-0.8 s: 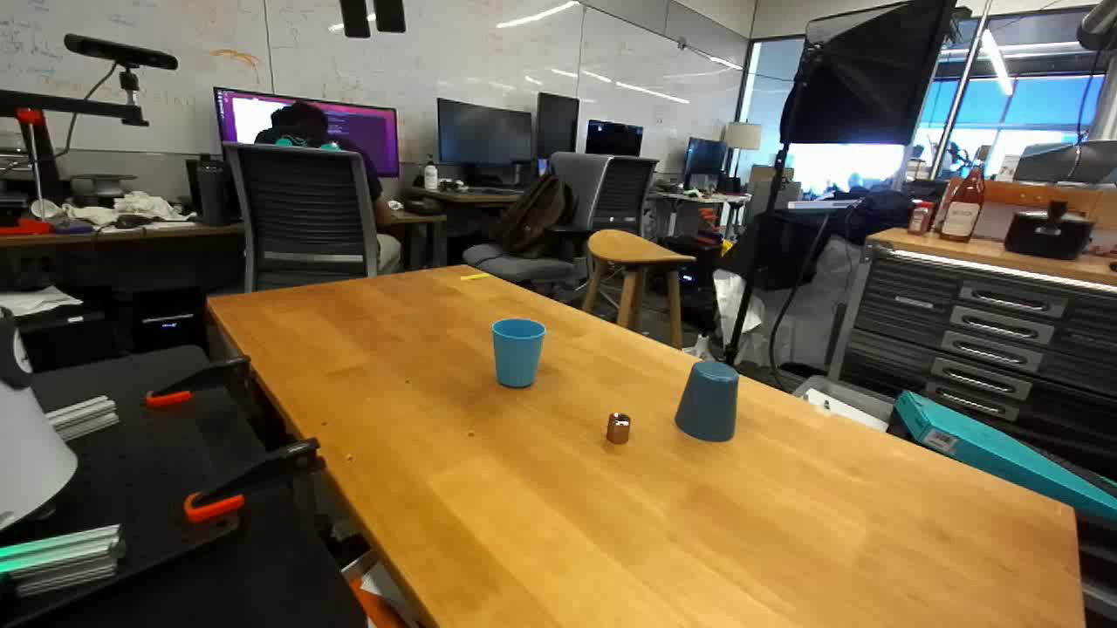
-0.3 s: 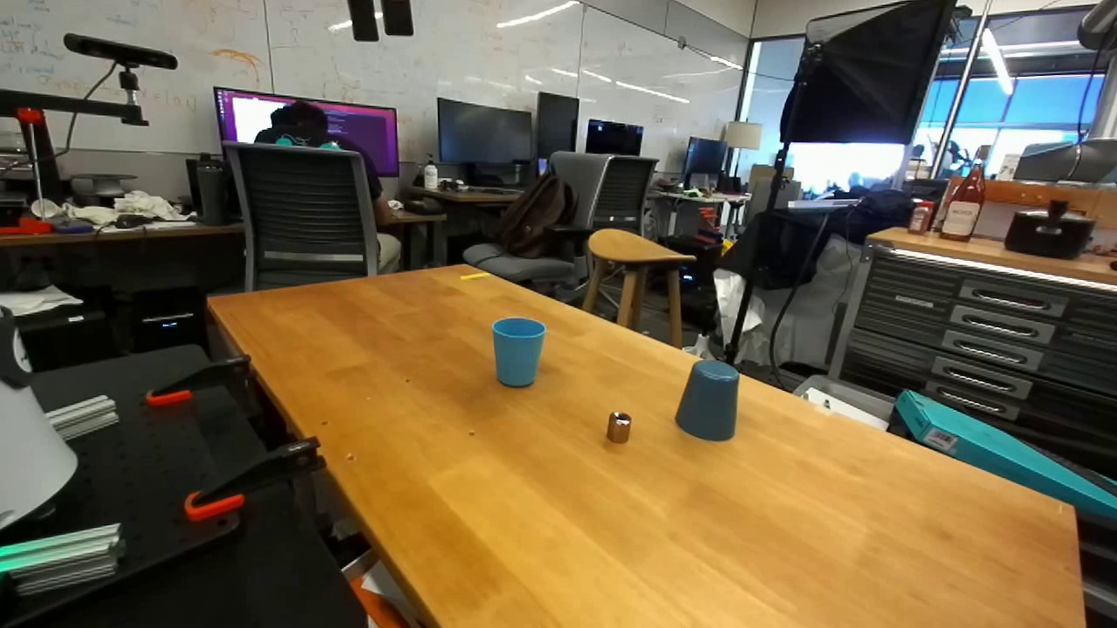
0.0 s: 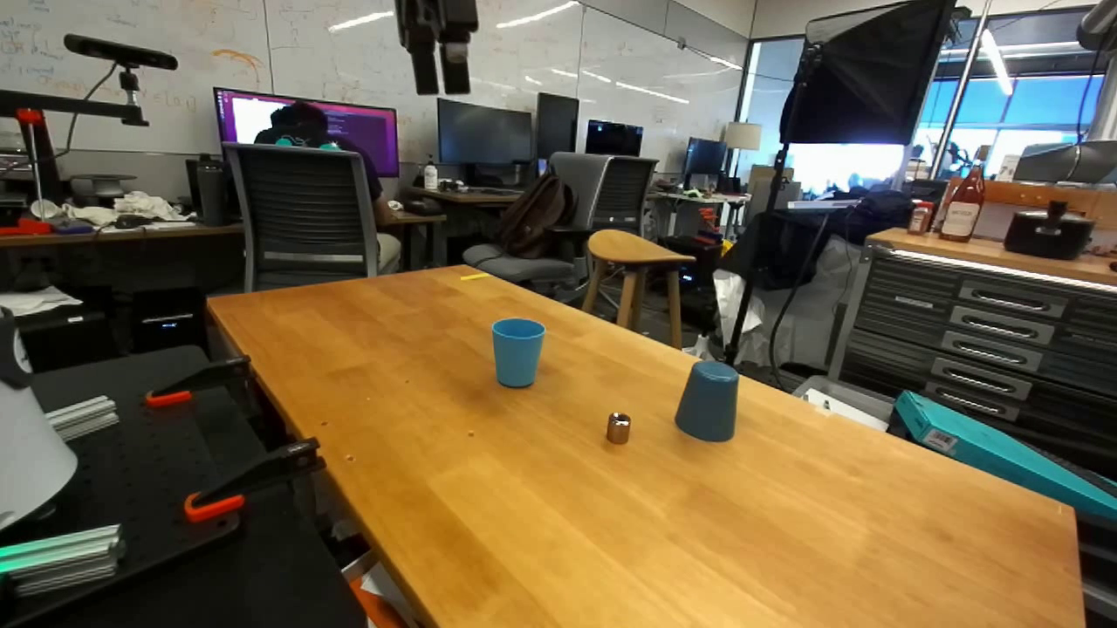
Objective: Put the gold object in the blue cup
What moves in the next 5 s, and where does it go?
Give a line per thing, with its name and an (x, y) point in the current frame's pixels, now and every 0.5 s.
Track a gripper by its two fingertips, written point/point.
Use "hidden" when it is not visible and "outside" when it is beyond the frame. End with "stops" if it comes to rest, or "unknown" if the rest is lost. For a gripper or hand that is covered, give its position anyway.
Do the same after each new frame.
small gold cylinder: (618, 427) (618, 427) (618, 427) (618, 427) (618, 427) (618, 427) (622, 421) (626, 415) (622, 378) (561, 321) (503, 305)
gripper: (461, 97)/(433, 98) (547, 221)/(528, 213) (573, 278)/(559, 266) (597, 361)/(592, 342) (622, 427)/(620, 403) (605, 446)/(606, 423) (616, 436)/(616, 426) (620, 440)/(620, 430) (622, 396)/(620, 388) (555, 326)/(551, 319) (487, 321)/(484, 314)

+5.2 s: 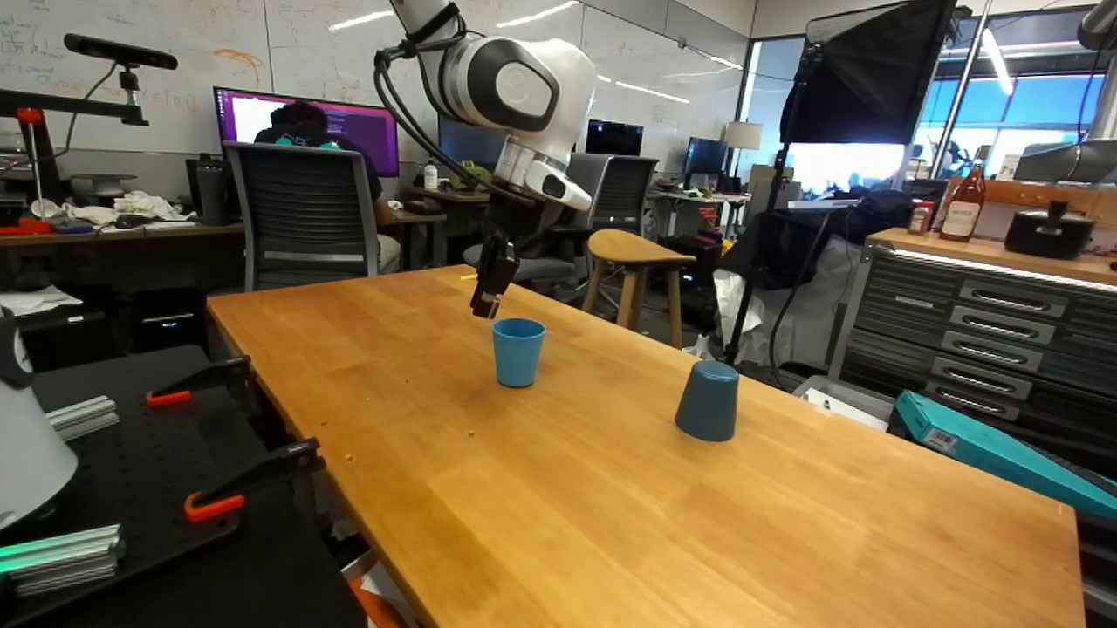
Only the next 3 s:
small gold cylinder: (487, 304) (502, 316) (511, 323) hidden hidden hidden hidden
gripper: (481, 317)/(478, 311) (494, 321)/(492, 314) (511, 339)/(508, 327) (520, 333)/(520, 332) (534, 284)/(532, 283) (547, 204)/(535, 203) (556, 160)/(525, 163)

